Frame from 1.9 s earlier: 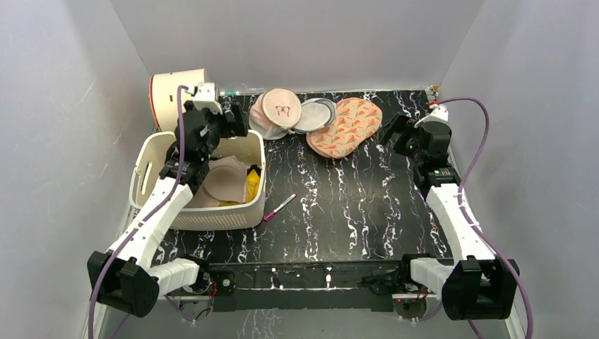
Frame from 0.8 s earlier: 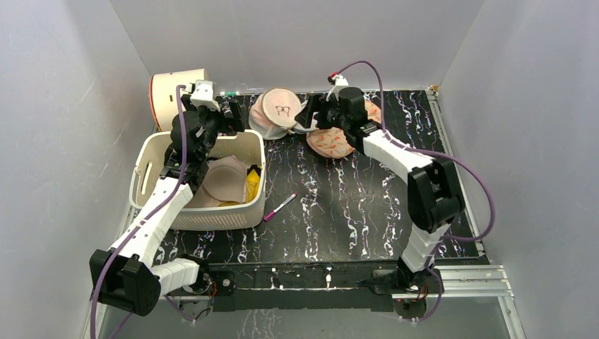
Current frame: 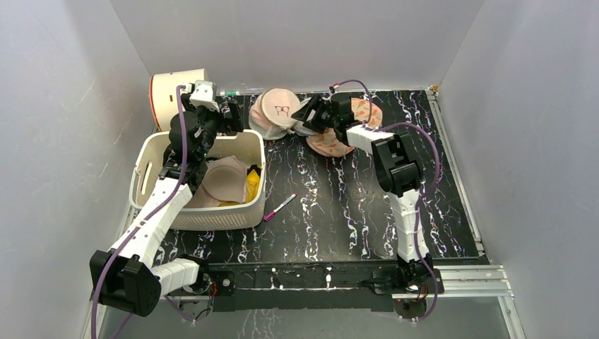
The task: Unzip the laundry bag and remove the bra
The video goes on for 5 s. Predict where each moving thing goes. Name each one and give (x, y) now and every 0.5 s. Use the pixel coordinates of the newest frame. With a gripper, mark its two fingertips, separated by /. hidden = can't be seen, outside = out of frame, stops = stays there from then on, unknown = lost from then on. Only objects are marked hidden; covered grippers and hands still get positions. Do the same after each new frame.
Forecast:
round white mesh laundry bag: (274, 113) (273, 113) (269, 109) (280, 99) (322, 108) (342, 132) (346, 157) (350, 180) stops
pink bra: (270, 114) (270, 114) (267, 111) (280, 106) (324, 114) (343, 139) (347, 164) (350, 186) (349, 187) (350, 184) (351, 182)
robot's left gripper: (213, 100)/(243, 105) (213, 100)/(242, 105) (213, 100)/(242, 105) (212, 100)/(241, 104) (213, 100)/(242, 104) (237, 103)/(262, 109) (305, 144)/(322, 151) (327, 159)/(339, 174) (325, 181)/(331, 195) (332, 187)/(333, 189) (332, 179)/(332, 180)
robot's right gripper: (294, 116)/(303, 123) (291, 111)/(296, 117) (286, 105)/(286, 106) (290, 77)/(290, 77) (337, 91)/(337, 91) (361, 144)/(362, 144) (371, 161)/(371, 162) (355, 165)/(355, 165) (348, 165)/(348, 165) (345, 165)/(346, 165) (354, 145)/(373, 147)

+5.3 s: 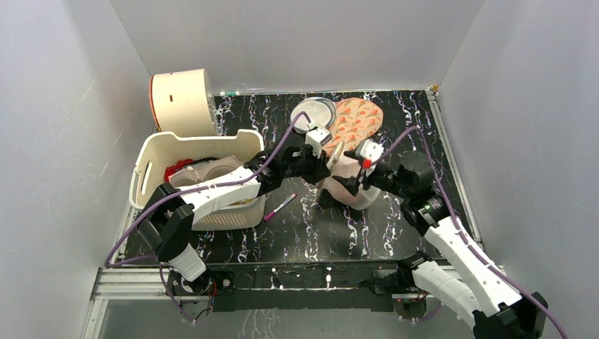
robot's left gripper: (330, 172)/(330, 172) (327, 165)/(327, 166) (330, 166)/(330, 167) (330, 167)/(331, 168) (331, 168)/(331, 168) (331, 168)/(331, 169) (331, 168)/(331, 169) (330, 168)/(331, 168) (328, 169)/(329, 169) (324, 169)/(331, 183) (327, 168)/(337, 184)
robot's right gripper: (333, 173)/(342, 155) (331, 180)/(333, 167) (327, 169)/(329, 160) (330, 163)/(333, 154) (330, 162)/(332, 154) (333, 158)/(335, 153) (332, 157)/(333, 154) (335, 155)/(335, 155) (353, 147)/(353, 147) (350, 155)/(350, 155) (345, 167)/(345, 167)

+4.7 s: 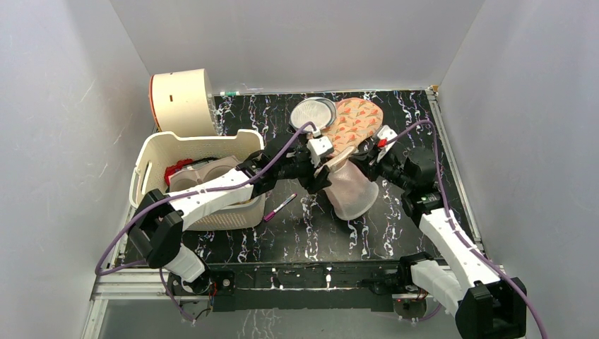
round white mesh laundry bag: (350, 186) (348, 191) (336, 194) (332, 195) (329, 193) (325, 196) (320, 200) (323, 199) (329, 197) stops
pink bra: (350, 187) (348, 192) (335, 195) (330, 196) (328, 194) (326, 195) (322, 200) (324, 199) (330, 196) (331, 197) (328, 201)
robot's left gripper: (324, 168)/(332, 183) (327, 168)/(338, 184) (327, 168)/(333, 178) (329, 171)/(331, 174) (326, 168)/(327, 170) (322, 161)/(332, 178) (332, 167)/(341, 189) (327, 171)/(333, 183) (331, 174)/(331, 174) (329, 173)/(330, 174) (326, 170)/(332, 183)
robot's right gripper: (350, 156)/(350, 156) (345, 167)/(345, 167) (342, 176)/(342, 176) (345, 177)/(345, 177) (364, 166)/(364, 166) (354, 171)/(354, 171) (338, 181)/(338, 181) (338, 178)/(338, 178) (348, 168)/(348, 168) (358, 165)/(358, 165) (346, 173)/(346, 173)

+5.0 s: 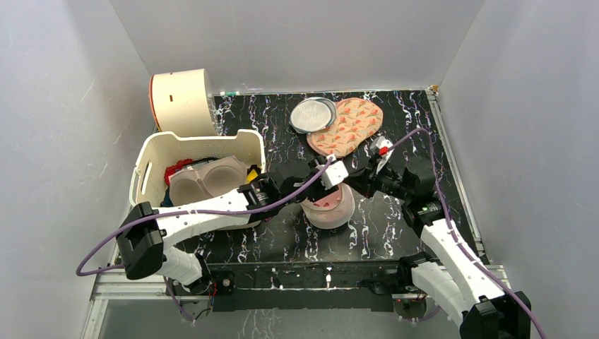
pink bra: (328, 201) (326, 201) (339, 196) (339, 199) stops
robot's left gripper: (327, 171)/(332, 182) (330, 176)/(330, 176) (331, 173)/(331, 173) (325, 170)/(332, 184) (326, 175)/(326, 175) (324, 172)/(324, 172) (325, 178)/(325, 178) (324, 181)/(324, 181) (326, 170)/(326, 170) (320, 162)/(320, 162) (320, 163)/(320, 163)
robot's right gripper: (341, 177)/(341, 177) (342, 170)/(342, 170) (355, 162)/(355, 162) (351, 168)/(351, 168) (345, 171)/(345, 171) (347, 163)/(347, 163) (342, 167)/(342, 167) (341, 168)/(343, 165) (355, 138)/(377, 138) (353, 168)/(373, 174) (343, 196)/(364, 200)

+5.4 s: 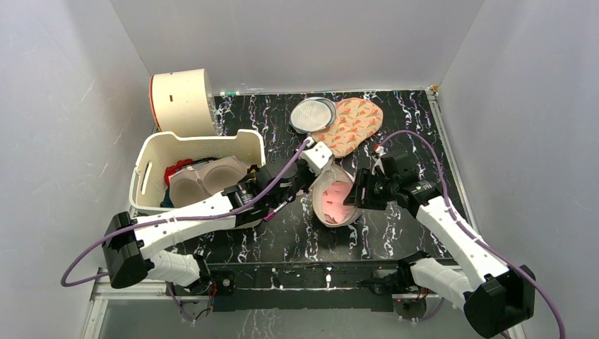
pink bra: (338, 201) (342, 202) (346, 202) (348, 202) (350, 203) (352, 205) (352, 206) (353, 207) hidden (350, 206) (347, 204)
robot's left gripper: (320, 162)/(320, 162) (313, 155)/(314, 155) (290, 145)/(305, 155) (324, 161)/(339, 180) (345, 200)/(359, 217) (353, 211)/(364, 223) (353, 198)/(365, 207) (350, 205)/(370, 218) (351, 202)/(360, 208) (355, 199)/(355, 199) (353, 198)/(353, 198)
robot's right gripper: (346, 203)/(357, 205) (357, 213)/(363, 214) (363, 211)/(366, 212) (364, 208)/(367, 209) (367, 212)/(371, 213) (371, 214)/(371, 214) (371, 215)/(371, 215) (372, 216)/(372, 216) (371, 216)/(371, 216) (370, 214)/(370, 214) (367, 211)/(367, 211)

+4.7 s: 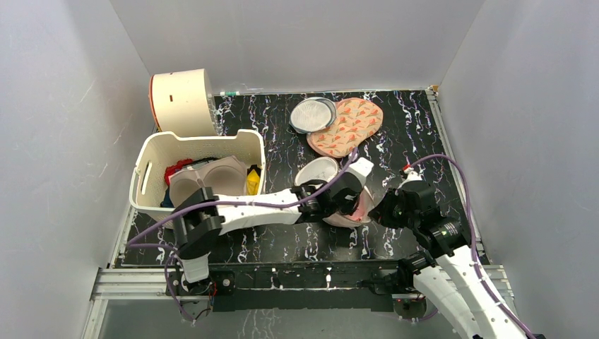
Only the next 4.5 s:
round white mesh laundry bag: (334, 194) (333, 199) (333, 199) (329, 213) (323, 219) (327, 214) stops
pink bra: (350, 206) (345, 202) (344, 195) (342, 204) (348, 193) (342, 153) (260, 109) (208, 141) (203, 163) (220, 167)
robot's left gripper: (355, 198)/(355, 198) (352, 198)/(353, 198) (352, 190)/(352, 190) (348, 215)/(348, 216) (361, 190)/(361, 190) (344, 118)/(344, 118) (267, 85)/(267, 85) (211, 106)/(211, 106) (212, 143)/(212, 143) (239, 173)/(239, 173)

